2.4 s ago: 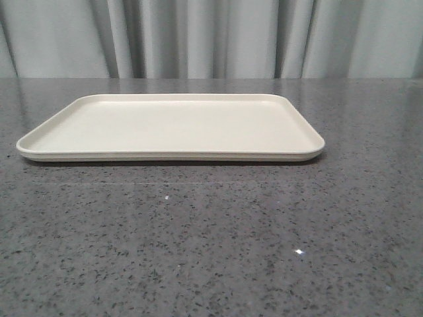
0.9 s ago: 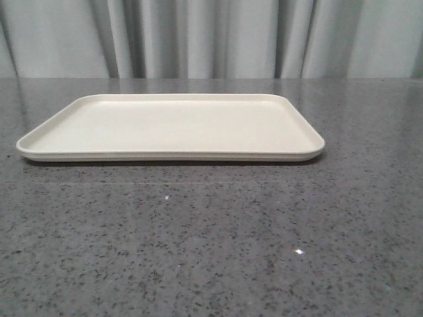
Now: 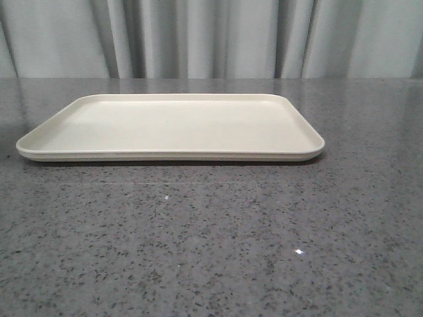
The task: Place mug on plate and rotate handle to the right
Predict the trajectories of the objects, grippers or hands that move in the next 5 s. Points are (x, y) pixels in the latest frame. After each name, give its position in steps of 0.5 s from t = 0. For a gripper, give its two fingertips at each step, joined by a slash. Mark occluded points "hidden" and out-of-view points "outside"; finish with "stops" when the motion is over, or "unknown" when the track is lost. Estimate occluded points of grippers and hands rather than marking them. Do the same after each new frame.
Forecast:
white smiley mug with black handle: hidden hidden (155, 52) (167, 63) (171, 81) (171, 92) (171, 94) (169, 95) (167, 97) stops
left gripper: outside outside (133, 22)/(120, 20) (145, 34)/(132, 32) (149, 53)/(135, 51) (150, 64)/(136, 62) (150, 65)/(135, 63) outside outside outside outside

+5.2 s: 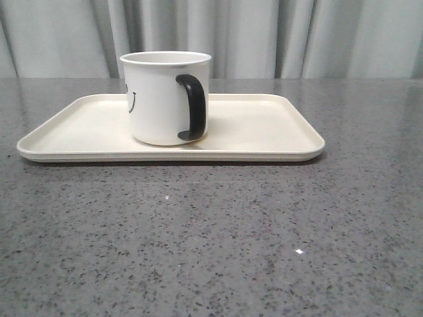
white smiley mug with black handle: (166, 98) (166, 98) (166, 98) (166, 98) (166, 98) (166, 98) (166, 98) (166, 98) (171, 97) (181, 98) (179, 46)
right gripper: outside outside outside outside outside (194, 17)/(235, 11) (184, 50)/(225, 44) (182, 67)/(223, 63) (188, 74)/(213, 73) (194, 75)/(211, 73) outside

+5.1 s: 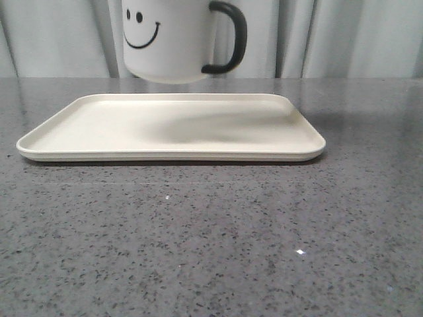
white smiley mug with black handle: (178, 33) (216, 23) (206, 42) (184, 68) (178, 76) (173, 84) (169, 95) (168, 96) (167, 97) (164, 99) (161, 101)
right gripper: outside outside outside (174, 36)/(188, 34) (168, 45)/(182, 43) (163, 53)/(177, 52) (158, 66)/(173, 64) (158, 67)/(172, 65) (158, 67)/(172, 65) outside outside

